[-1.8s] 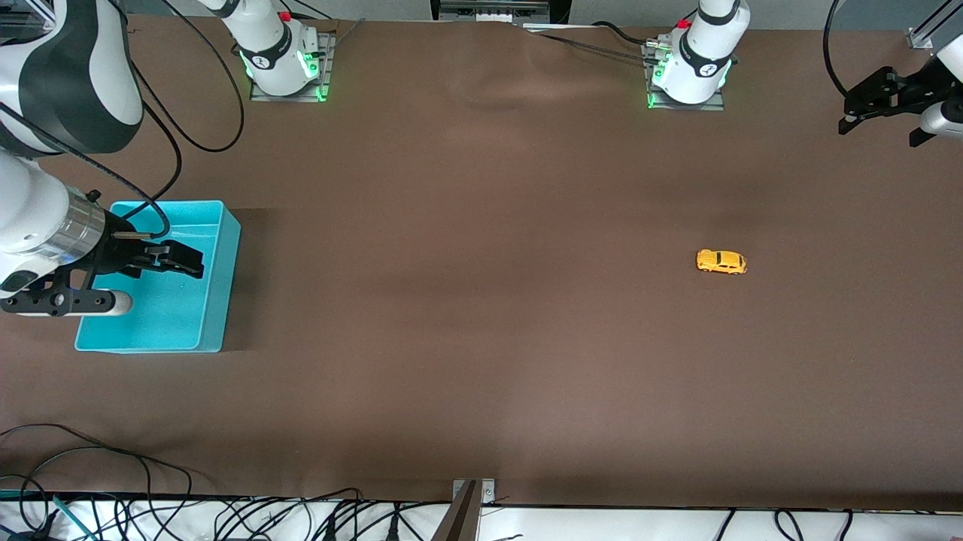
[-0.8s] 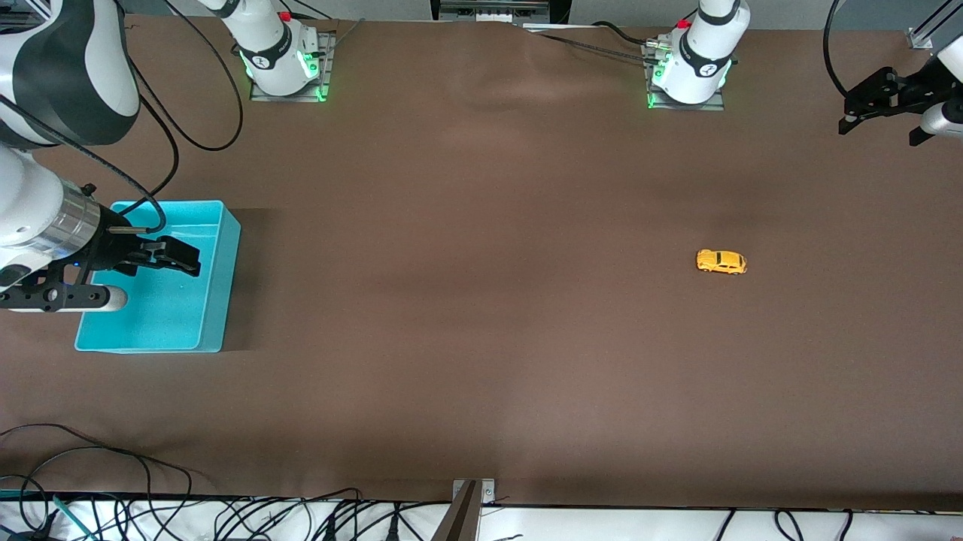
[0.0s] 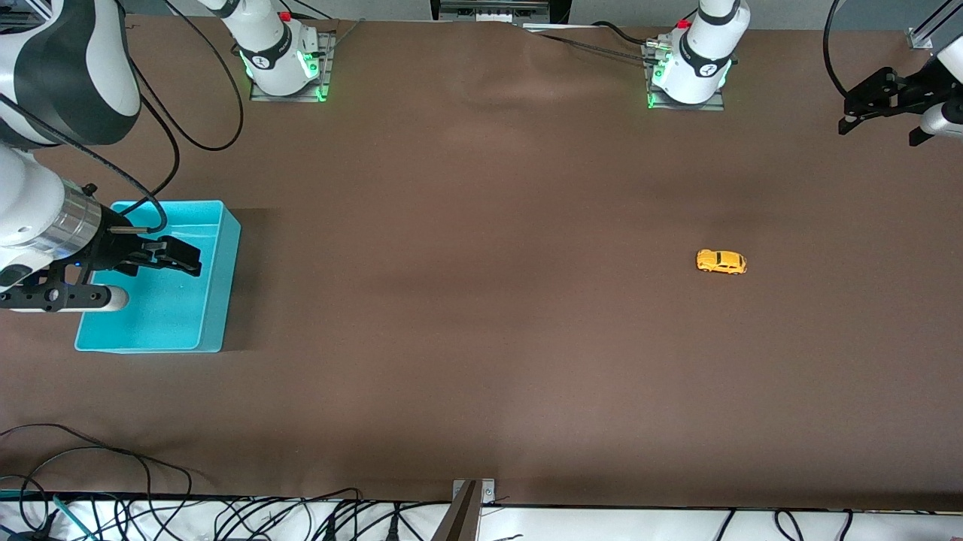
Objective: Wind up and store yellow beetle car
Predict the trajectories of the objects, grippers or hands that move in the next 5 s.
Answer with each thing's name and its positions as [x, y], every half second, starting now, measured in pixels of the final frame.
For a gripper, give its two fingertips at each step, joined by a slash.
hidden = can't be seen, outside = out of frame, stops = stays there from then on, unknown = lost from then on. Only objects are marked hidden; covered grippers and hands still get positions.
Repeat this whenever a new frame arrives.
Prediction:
robot's left gripper: [843, 128]/[908, 139] [844, 129]/[909, 138] [844, 129]/[909, 137] [844, 129]/[909, 137] [843, 130]/[907, 138] [845, 133]/[909, 141] [844, 168]/[903, 172] [827, 200]/[883, 203] [795, 243]/[844, 246] [761, 248]/[806, 252] [729, 242]/[770, 248]
robot's right gripper: [139, 270]/[196, 270] [136, 272]/[193, 273] [122, 276]/[180, 278] stops

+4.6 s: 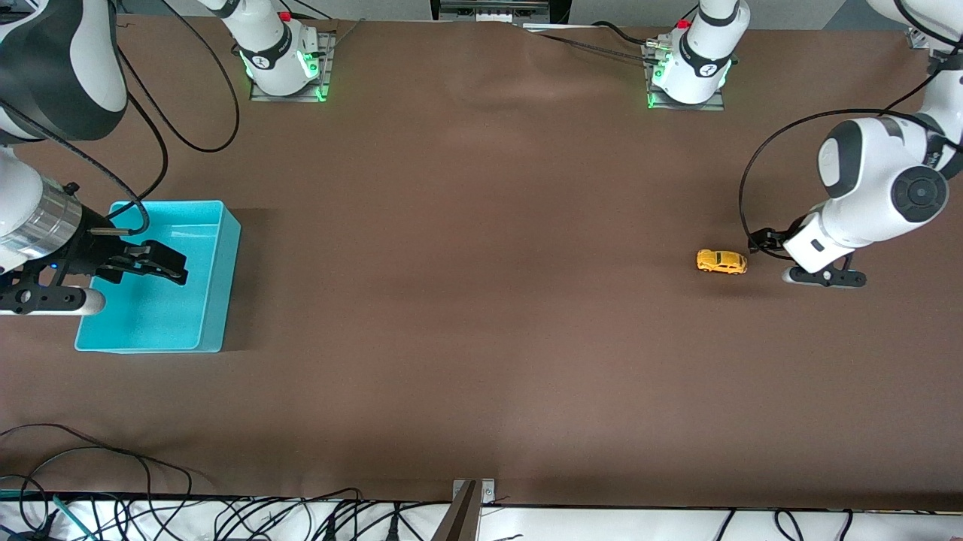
robot's left gripper: [753, 248]/[797, 252] [725, 238]/[765, 247] [727, 230]/[760, 254] [732, 227]/[750, 262] [728, 238]/[737, 274] [722, 244]/[728, 274] [723, 254]/[726, 269] [717, 256]/[720, 271] [714, 254]/[717, 269] [723, 254]/[727, 269] [742, 253]/[745, 268]

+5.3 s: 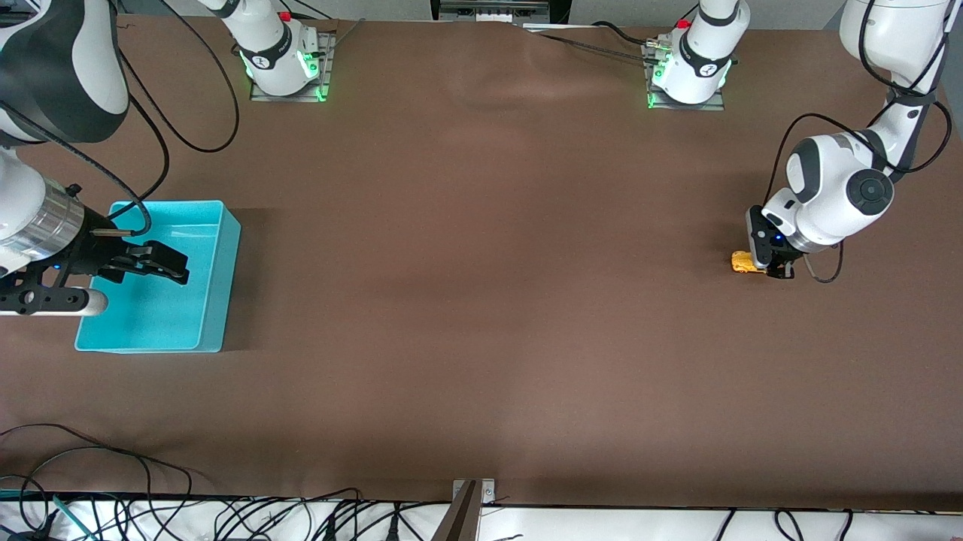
yellow beetle toy car: [755, 261] [774, 261] [775, 261] [762, 261] [689, 260] [525, 259] [333, 262] [263, 266] stops
robot's left gripper: [759, 253]/[762, 269] [779, 253]/[782, 268] [780, 253]/[782, 268] [779, 251]/[783, 272] [780, 243]/[787, 279] [782, 245]/[790, 281] [801, 249]/[814, 286] [829, 229]/[846, 270] [855, 198]/[888, 244] [885, 134]/[938, 177] [872, 128]/[937, 159]
robot's right gripper: [125, 277]/[184, 277] [126, 277]/[184, 278] [126, 277]/[184, 278] [126, 277]/[184, 278] [126, 277]/[184, 278] [127, 277]/[185, 278] [132, 277]/[190, 277] [140, 276]/[197, 275] [170, 279]/[223, 263] [225, 290]/[258, 255] [253, 290]/[264, 249]

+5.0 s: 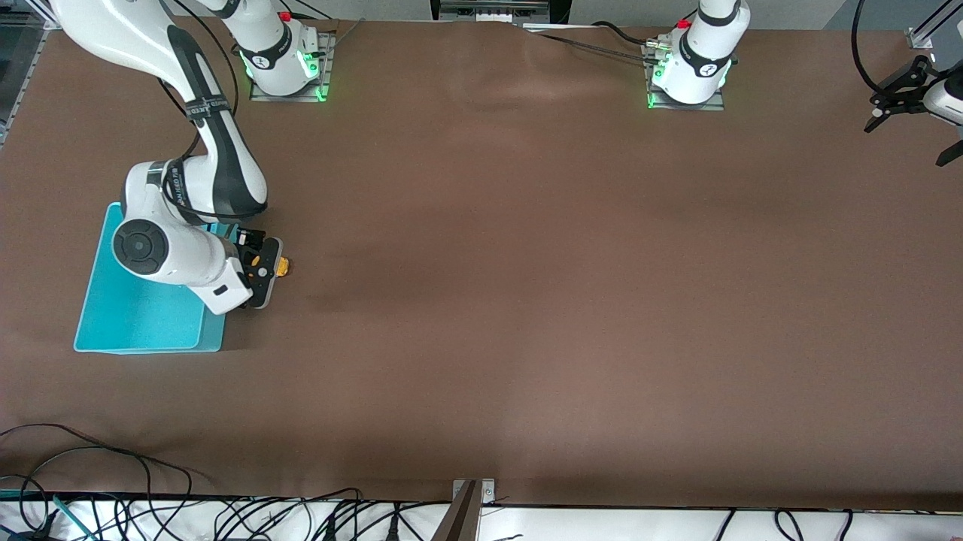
yellow beetle toy car: [263, 266] [263, 266] [263, 266] [262, 265] [247, 263] [225, 262] [207, 257] [189, 253] [172, 248] stops
robot's left gripper: [871, 128]/[937, 158] [858, 129]/[925, 142] [856, 127]/[920, 133] [852, 127]/[917, 133] stops
robot's right gripper: [254, 290]/[264, 249] [262, 285]/[269, 247] [261, 279]/[268, 242] [258, 271]/[262, 252] [272, 260]/[277, 242] [225, 266]/[235, 247] [160, 259]/[173, 244] [157, 252]/[170, 239] [162, 249]/[176, 237] [161, 250]/[174, 237] [154, 246]/[167, 233]

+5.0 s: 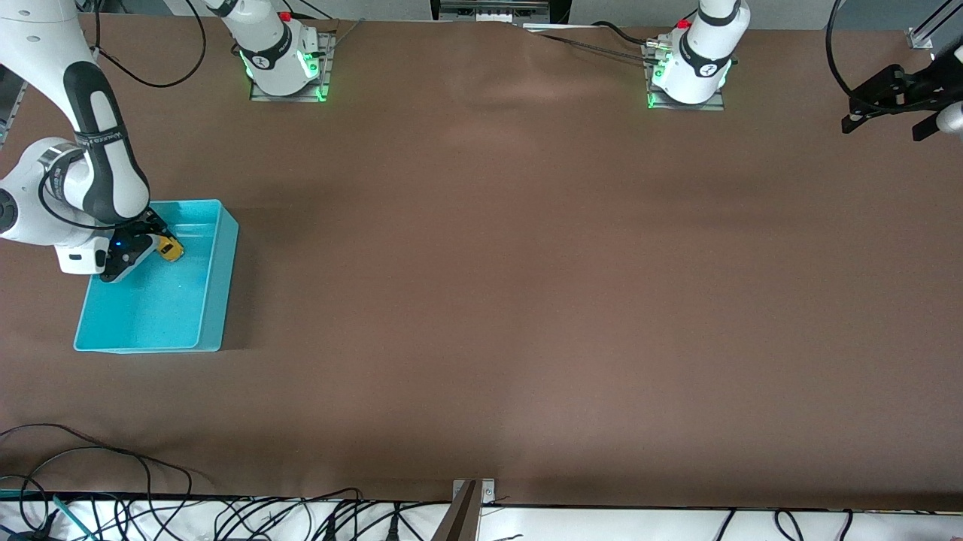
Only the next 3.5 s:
robot's right gripper: [154, 245]/[167, 233] [137, 259]/[162, 236] [106, 271]/[146, 244] [113, 269]/[169, 251] [158, 251]/[213, 240] [162, 243]/[216, 233] stops

